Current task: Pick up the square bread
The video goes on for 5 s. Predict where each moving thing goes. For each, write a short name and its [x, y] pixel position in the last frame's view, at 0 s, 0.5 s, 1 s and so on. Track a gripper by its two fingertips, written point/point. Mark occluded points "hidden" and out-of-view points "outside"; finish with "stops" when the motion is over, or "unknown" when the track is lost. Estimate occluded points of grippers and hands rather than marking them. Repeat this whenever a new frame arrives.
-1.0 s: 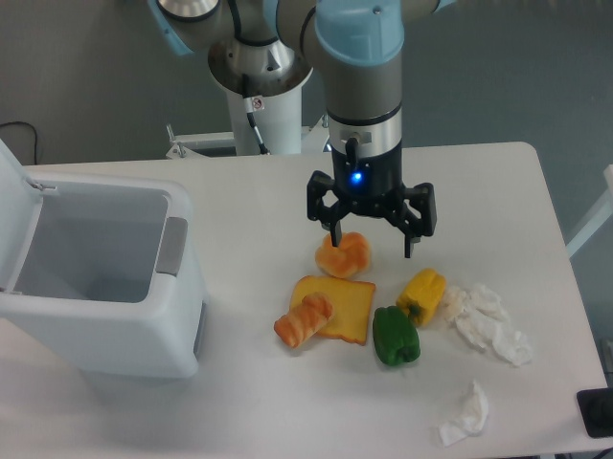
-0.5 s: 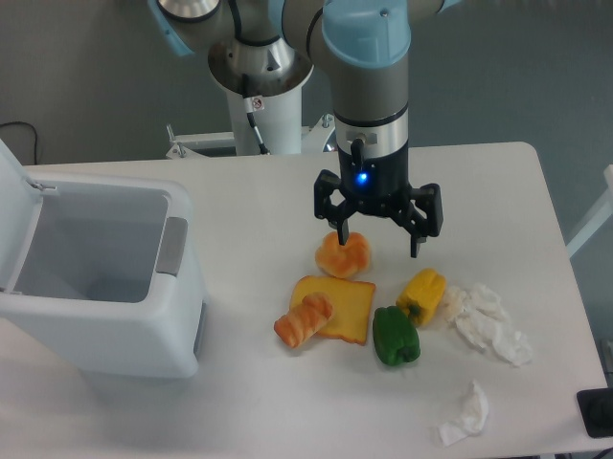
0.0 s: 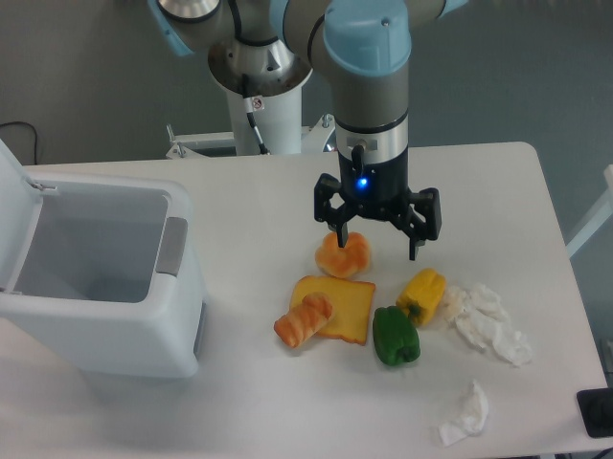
gripper: [410, 253]/[345, 241] [401, 265]/[339, 252] [390, 280]/[330, 265] [376, 297]/[319, 279] [346, 320]/[296, 296] [332, 323]/[290, 293] [324, 329]/[284, 297] [323, 330]/[283, 298] [317, 329]/[281, 300] [306, 323]/[291, 311] [309, 324]/[295, 313]

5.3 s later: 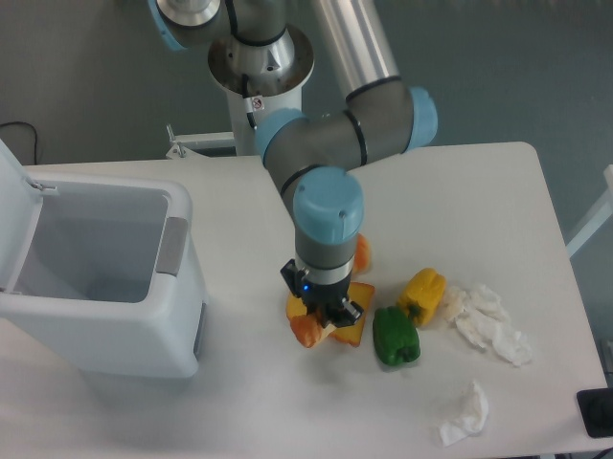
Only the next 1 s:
orange oblong bread loaf: [317, 321] [356, 303] [386, 286]
gripper: [326, 324]/[311, 313] [356, 312]/[339, 300] [402, 280]/[385, 269]

